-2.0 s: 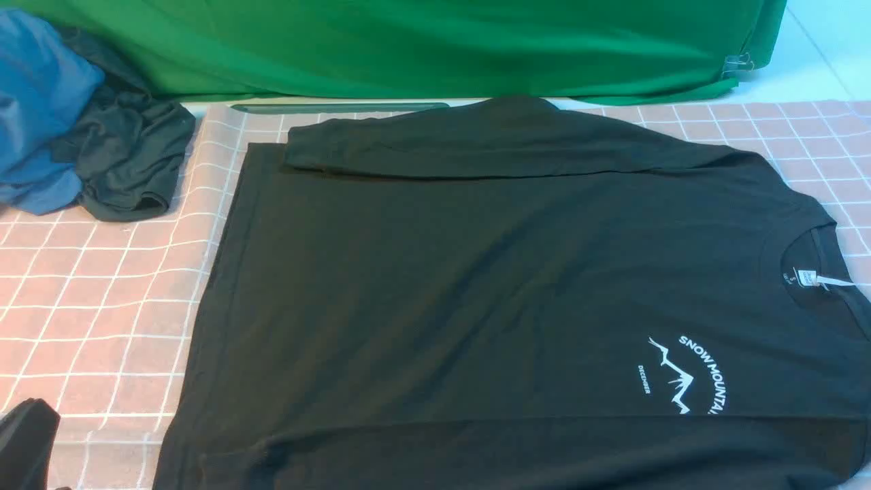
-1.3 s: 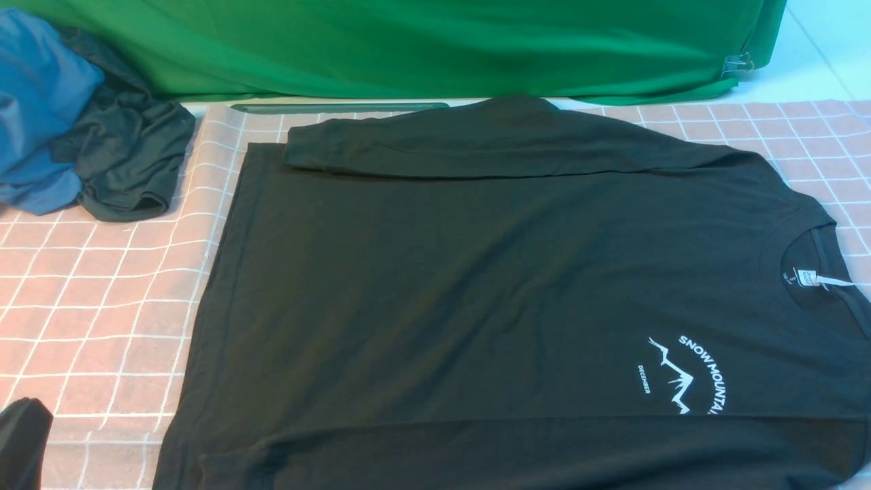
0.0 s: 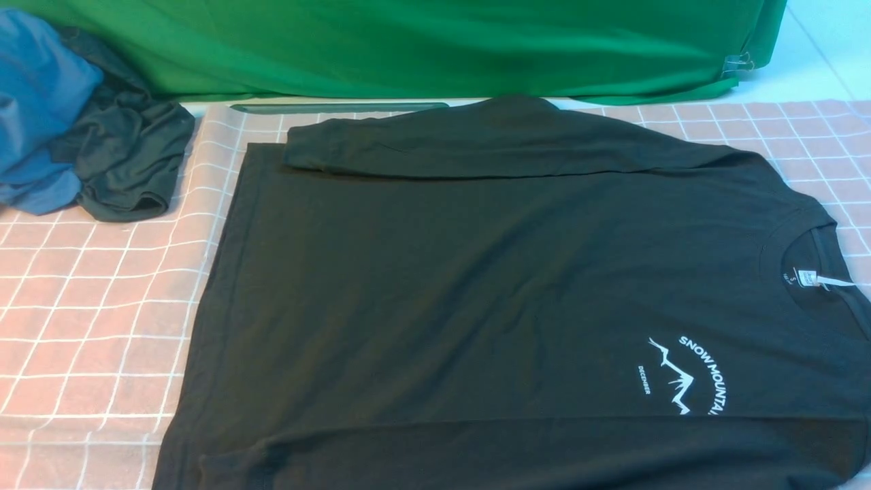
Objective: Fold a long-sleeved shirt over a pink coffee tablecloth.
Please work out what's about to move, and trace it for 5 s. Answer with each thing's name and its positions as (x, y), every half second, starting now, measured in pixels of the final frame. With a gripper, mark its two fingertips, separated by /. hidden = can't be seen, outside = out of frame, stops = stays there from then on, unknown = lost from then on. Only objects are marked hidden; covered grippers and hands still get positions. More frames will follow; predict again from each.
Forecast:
robot's left gripper: outside (169, 417)/(170, 416) (188, 472)/(190, 472) (191, 452)/(246, 449) (228, 466)/(235, 466) (232, 313)/(238, 313) (232, 228)/(238, 228) (249, 235)/(254, 236) (233, 152)/(273, 152) (268, 125)/(296, 112) (282, 153)/(309, 144)
robot's right gripper: outside outside (842, 304)/(846, 304) (844, 296)/(848, 296) (844, 296)/(848, 296) (844, 294)/(849, 293) (850, 277)/(854, 277) stops

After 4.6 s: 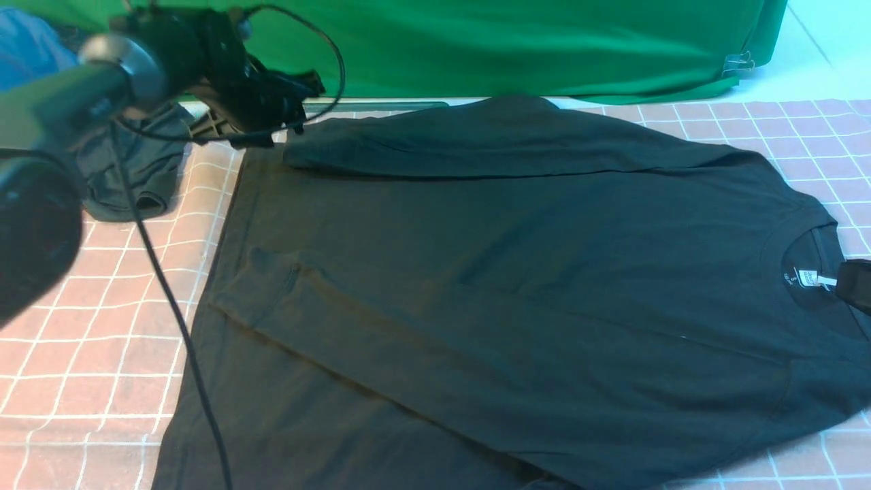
robot's left gripper: (273, 136)/(301, 125) (287, 153)/(306, 147) (282, 120)/(284, 119) (271, 141)/(274, 141) (256, 210)/(260, 209) (240, 276)/(244, 275) (211, 320)/(249, 312) (191, 374)/(203, 371) (166, 458)/(168, 457) outside outside
robot's right gripper: (848, 278)/(855, 277) (847, 278)/(856, 277) (847, 278)/(856, 277) (847, 278)/(856, 277) (846, 278)/(857, 277) (845, 278)/(858, 277) (834, 305)/(849, 303) (835, 347)/(844, 346) (839, 406)/(845, 406) (799, 408)/(814, 407) (787, 390)/(804, 389)

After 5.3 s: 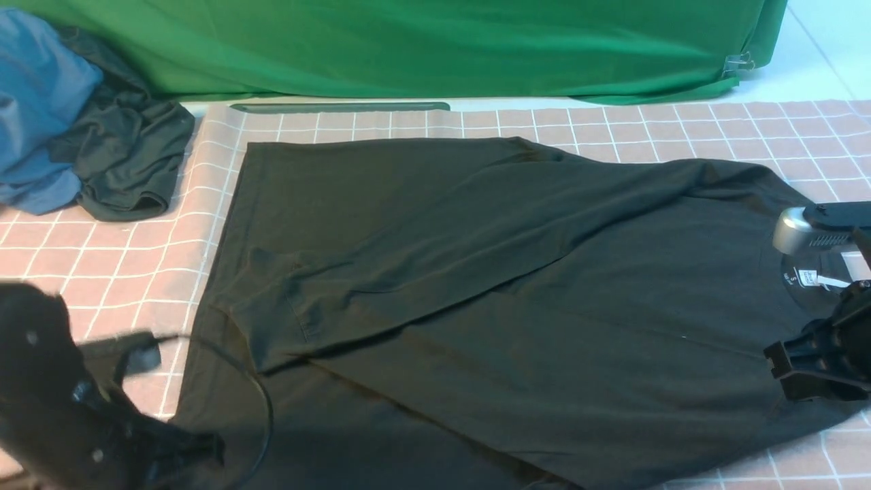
dark long-sleeved shirt: (504, 317) (504, 318) (504, 318) (504, 321) (506, 307) (513, 269) (514, 256) (514, 255) (514, 253) (501, 211) (495, 199)
robot's left gripper: outside (125, 470)/(131, 469) (127, 464)/(133, 463) (121, 449)/(128, 448) (114, 410)/(121, 409) (152, 240)/(157, 238) (215, 191)/(220, 190) (219, 195)/(224, 193) (220, 193)/(224, 191) (213, 106)/(217, 103) (233, 97)/(237, 96)
robot's right gripper: (786, 386)/(805, 384) (758, 447)/(809, 438) (722, 460)/(763, 438) (758, 459)/(762, 456) (785, 442)/(790, 439) (775, 316)/(780, 314) (728, 252)/(733, 251) (641, 245)/(671, 220) (590, 257)/(607, 239) (598, 152)/(603, 149) (579, 129)/(583, 126)

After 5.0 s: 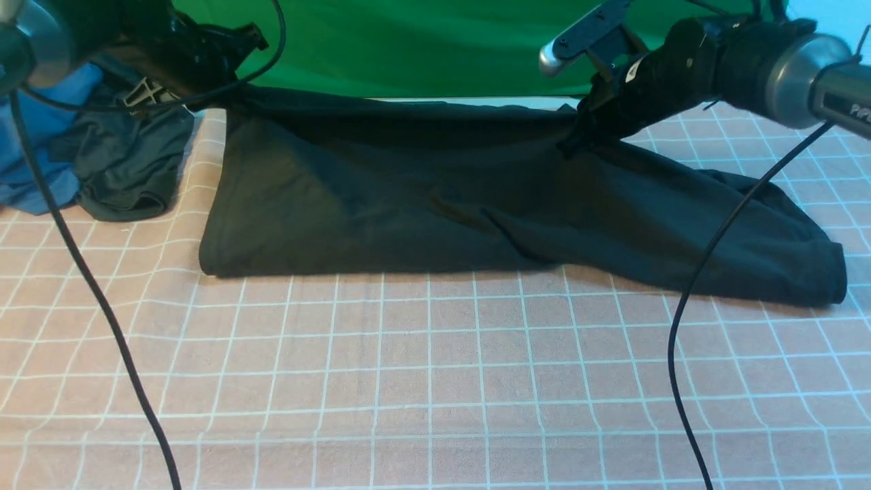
dark long-sleeved shirt: (495, 199) (512, 214) (512, 214) (512, 214) (508, 215) (498, 220) (489, 224) (486, 241) (478, 317) (461, 360) (456, 365)
robot's left gripper: (233, 97)/(237, 96) (219, 107)/(250, 93) (199, 178)/(212, 174) (207, 226)/(235, 220) (204, 261)/(263, 250) (208, 245)/(212, 245) (190, 231)/(195, 231) (184, 231)/(189, 231) (106, 311)/(113, 311) (72, 381)/(86, 379) (59, 295)/(118, 285)
robot's right gripper: (579, 129)/(583, 126) (561, 127)/(583, 112) (630, 90)/(633, 88) (648, 129)/(650, 127) (645, 122)/(648, 120) (729, 194)/(732, 193) (768, 289)/(822, 285) (768, 302)/(774, 301) (866, 399)/outside (860, 415)/outside (810, 325)/(849, 319)

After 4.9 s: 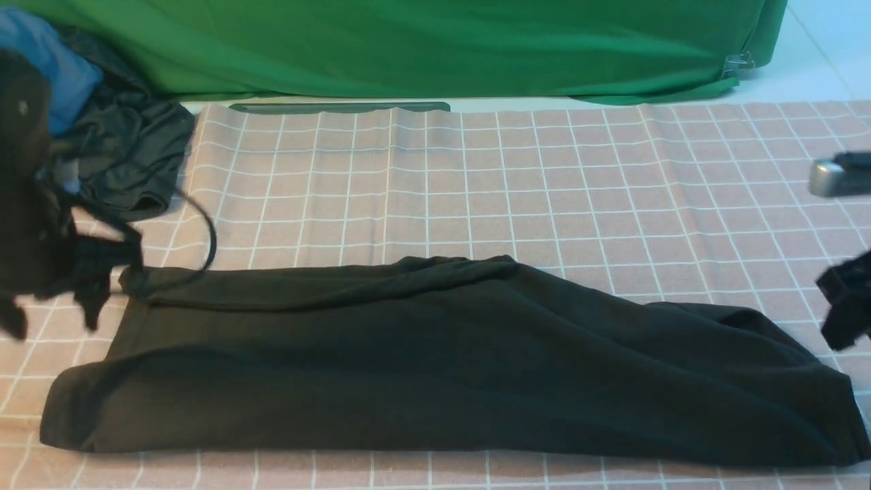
robot's left gripper: (22, 330)/(85, 325) (240, 305)/(254, 301) (349, 305)/(351, 305) (340, 233)/(341, 233) (307, 346)/(308, 345) (293, 393)/(295, 393) (289, 404)/(291, 404) (289, 405)/(291, 404) (289, 408)/(291, 408) (271, 323)/(272, 323) (166, 403)/(168, 402)
robot's right gripper: (830, 343)/(870, 339) (743, 283)/(780, 274) (740, 278)/(777, 271) (743, 290)/(779, 281) (712, 329)/(742, 317) (673, 317)/(701, 301) (669, 336)/(696, 321) (696, 303)/(700, 301) (684, 277)/(695, 269) (718, 245)/(723, 243) (678, 394)/(681, 392)

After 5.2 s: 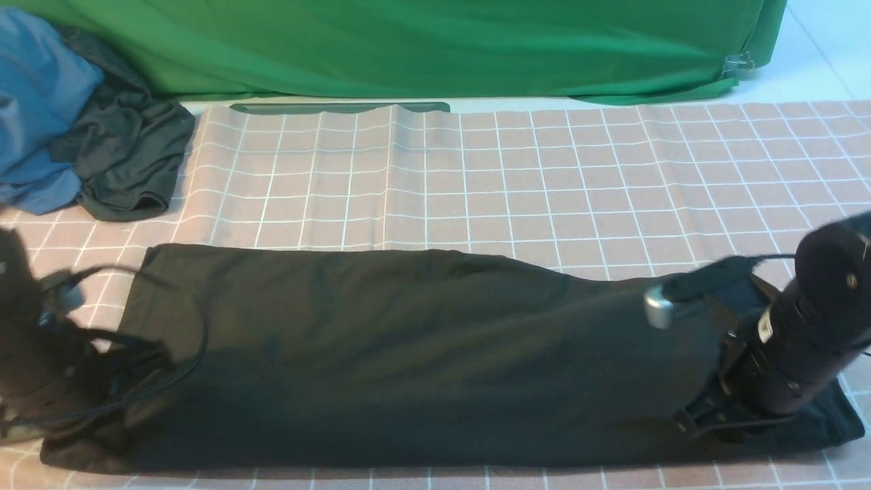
robot's left gripper: (118, 439)/(120, 438) (149, 377)/(150, 376) (233, 414)/(235, 413) (226, 419)/(227, 418) (232, 266)/(233, 265) (310, 323)/(311, 323) (301, 318)/(302, 318) (285, 279)/(287, 278) (283, 291)/(285, 291) stops
robot's right gripper: (713, 428)/(717, 426) (709, 393)/(718, 391) (619, 304)/(623, 303) (740, 377)/(745, 376) (658, 252)/(663, 252) (607, 327)/(611, 326) (694, 285)/(705, 281) (640, 324)/(652, 322) (703, 317)/(715, 314) (733, 332)/(748, 330) (735, 403)/(749, 400)

